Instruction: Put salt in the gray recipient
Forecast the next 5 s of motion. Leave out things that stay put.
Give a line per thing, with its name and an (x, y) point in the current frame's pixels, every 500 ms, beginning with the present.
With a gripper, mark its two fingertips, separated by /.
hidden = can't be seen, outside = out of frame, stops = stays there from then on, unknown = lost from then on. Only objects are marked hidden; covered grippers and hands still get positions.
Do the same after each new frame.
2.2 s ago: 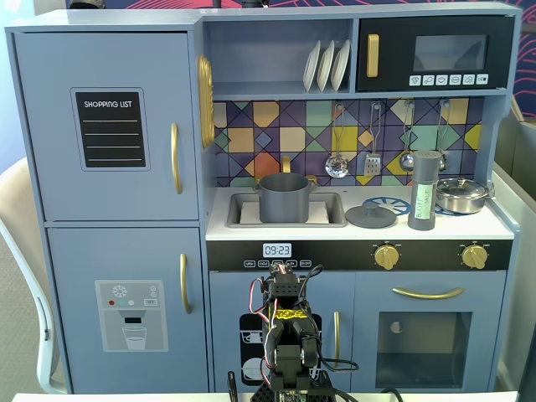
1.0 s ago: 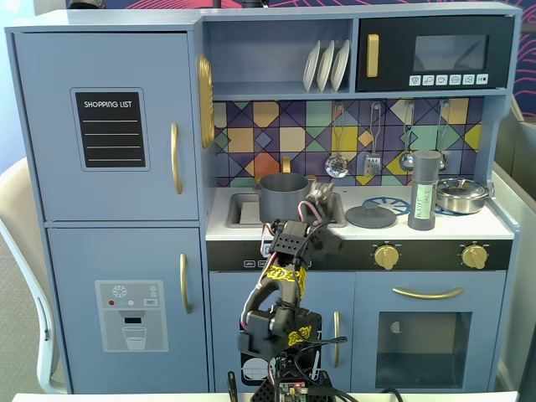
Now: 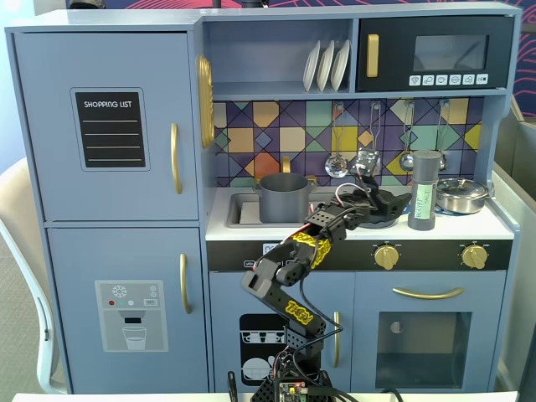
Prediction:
gray salt shaker with green label: (424, 190) (424, 190) (424, 190) (424, 190) (424, 190) (425, 190) (389, 168) (353, 147) (312, 133) (268, 124) (262, 126)
black robot gripper: (374, 193)/(411, 195) (388, 187)/(423, 190) (400, 184)/(433, 188) (408, 184)/(442, 188) (411, 184)/(445, 187) (410, 181)/(443, 183) (375, 158)/(406, 165) (341, 134)/(368, 146) (306, 117)/(324, 137) (271, 104)/(276, 136) (268, 106)/(256, 137)

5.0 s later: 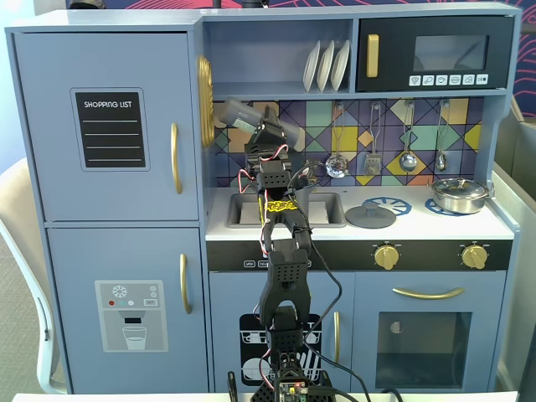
gray salt shaker with green label: (262, 126) (261, 144) (258, 137) (257, 130) (265, 144) (252, 132) (266, 147) (261, 138) (278, 134) (353, 144) (395, 160)
black robot gripper: (268, 106)/(256, 137) (273, 131)/(254, 155) (271, 123)/(251, 147) (271, 117)/(249, 140) (279, 134)/(256, 154) (265, 119)/(243, 142) (280, 137)/(257, 157) (272, 127)/(253, 148) (285, 117)/(276, 145) (348, 124)/(365, 155) (382, 154)/(415, 157)

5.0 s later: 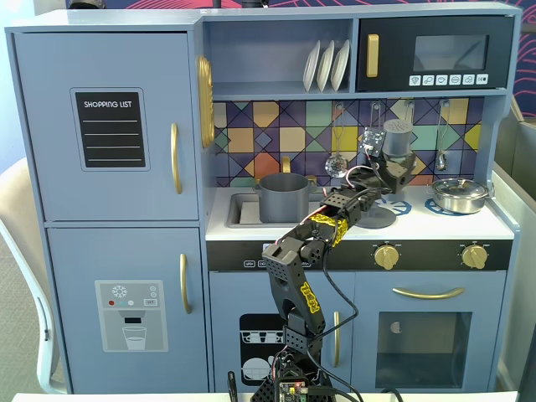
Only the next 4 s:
gray salt shaker with green label: (395, 160) (415, 180) (425, 186) (426, 188) stops
black robot gripper: (382, 154)/(415, 157) (400, 172)/(435, 175) (411, 178)/(445, 181) (411, 180)/(446, 184) (410, 183)/(445, 187) (410, 186)/(446, 190) (344, 215)/(373, 221) (297, 256)/(312, 259) (277, 281)/(284, 281)

